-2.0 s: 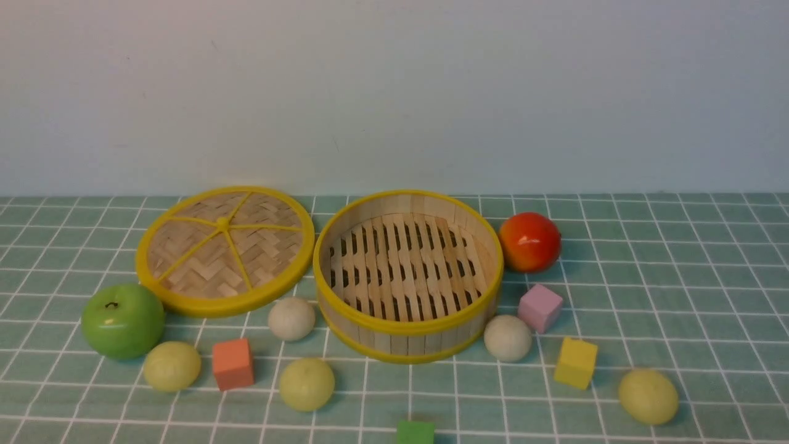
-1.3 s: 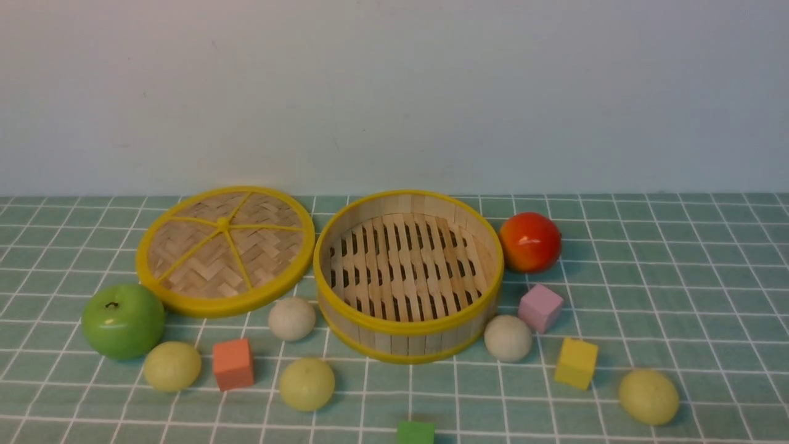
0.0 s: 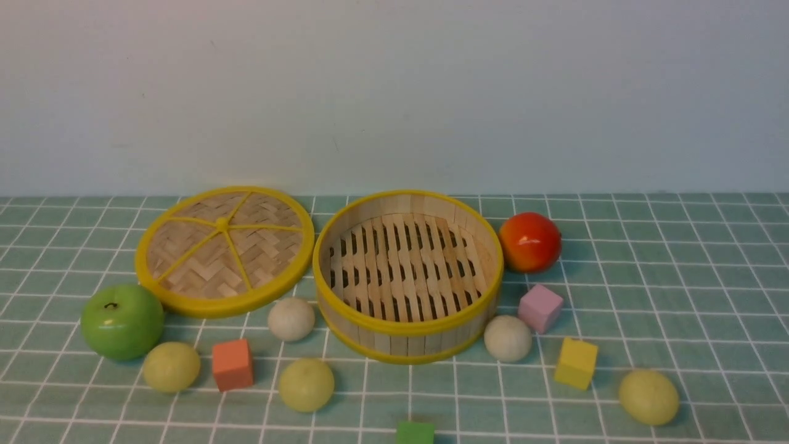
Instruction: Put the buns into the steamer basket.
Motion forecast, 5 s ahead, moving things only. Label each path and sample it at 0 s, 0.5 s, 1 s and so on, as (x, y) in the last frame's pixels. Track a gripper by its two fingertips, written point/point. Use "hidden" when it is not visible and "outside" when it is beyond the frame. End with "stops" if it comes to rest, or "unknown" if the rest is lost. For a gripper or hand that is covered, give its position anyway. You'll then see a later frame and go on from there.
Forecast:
yellow bun: (173, 366) (173, 366) (173, 366) (173, 366) (173, 366) (173, 366) (174, 370) (186, 302) (377, 250) (386, 279) (389, 281)
robot's left gripper: outside outside (61, 352)/(85, 330) (125, 341)/(154, 334) (151, 359)/(180, 358) (159, 345)/(185, 346) (171, 357)/(187, 358) (186, 289)/(186, 289) (376, 237)/(377, 237) (376, 269)/(391, 266) (256, 210)/(293, 210)

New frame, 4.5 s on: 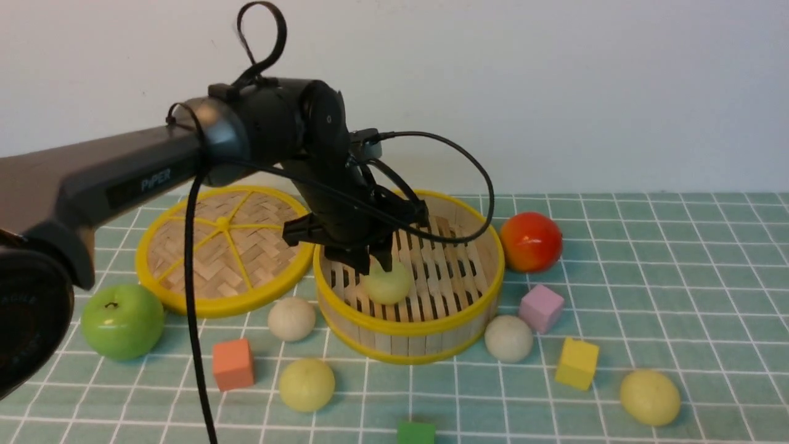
white bun: (292, 318) (292, 318) (292, 318) (293, 319) (311, 247) (330, 191) (349, 207) (368, 224) (378, 233) stops
yellow bun: (307, 384) (307, 384) (307, 384) (307, 384) (307, 384) (307, 384) (307, 384) (307, 384) (307, 384) (308, 384) (314, 367)
robot's left gripper: (372, 267)/(392, 264) (254, 224)/(289, 224) (264, 296)/(292, 293) (283, 312)/(304, 310) (285, 276)/(285, 276) (358, 187)/(359, 187) (375, 228)/(383, 227) (293, 186)/(341, 184) (286, 346)/(311, 344) (300, 369)/(321, 368) (310, 370)/(314, 370)

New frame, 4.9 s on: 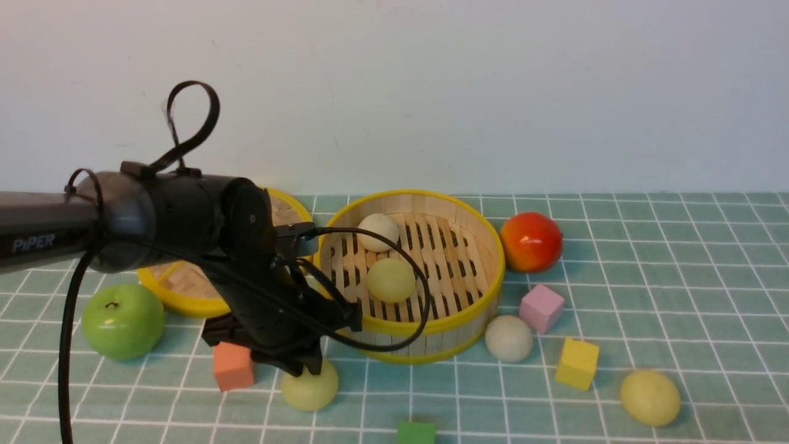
yellow bun: (309, 384) (328, 321) (380, 308) (432, 295) (444, 292) stops
robot's left gripper: (305, 369)/(320, 368) (327, 305)/(327, 305) (431, 258)/(431, 258) (449, 276)/(449, 276) (452, 279)/(453, 279) (435, 262)/(468, 257) (170, 88)/(220, 85) outside outside outside outside

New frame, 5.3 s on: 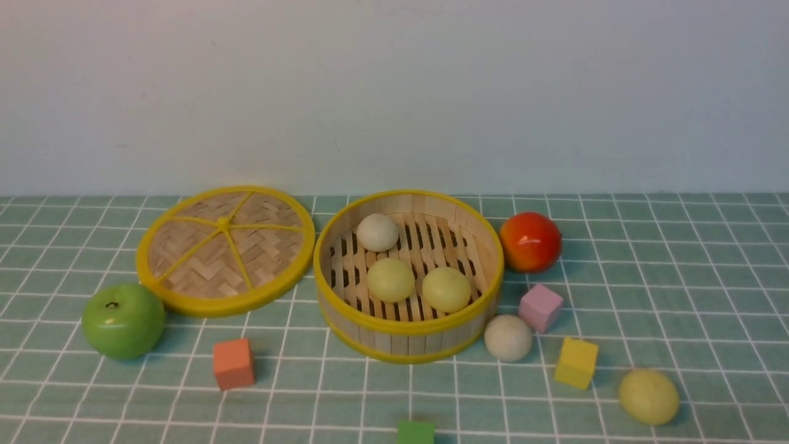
yellow bun: (648, 396) (648, 396) (648, 396) (648, 396) (648, 396) (648, 396) (648, 396) (648, 396) (648, 398) (642, 360) (574, 265)
robot's right gripper: outside outside outside outside outside outside outside (665, 347)/(690, 347) (635, 385)/(660, 385) (647, 389)/(649, 389) (560, 196)/(561, 196)

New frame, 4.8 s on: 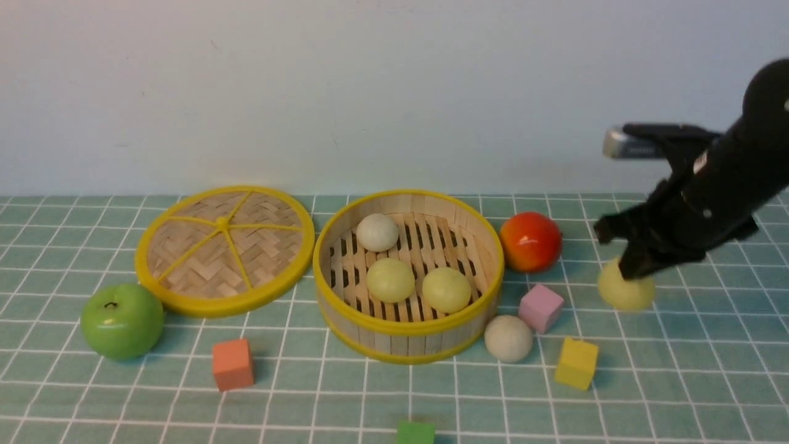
yellow bun: (626, 284) (470, 228) (460, 238) (454, 245) stops
white bun: (508, 338) (508, 338) (508, 338) (508, 338) (508, 338) (508, 339) (493, 305) (425, 189) (417, 220) (416, 229) (417, 229)
robot's right gripper: (626, 279)/(628, 279) (474, 217)/(475, 217) (463, 238)/(470, 238) (485, 250)/(513, 249) (503, 324)/(527, 324) (498, 330)/(520, 329) (501, 287)/(503, 287) (420, 195)/(421, 195) (417, 215)/(422, 216) (426, 160)/(456, 160) (586, 73)/(586, 73)

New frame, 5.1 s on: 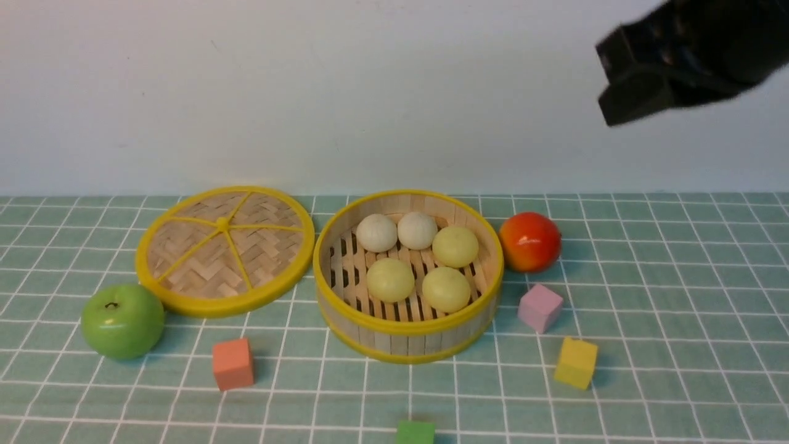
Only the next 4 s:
robot's right gripper: (615, 109)/(615, 109) (755, 358)/(756, 358) outside outside outside stops

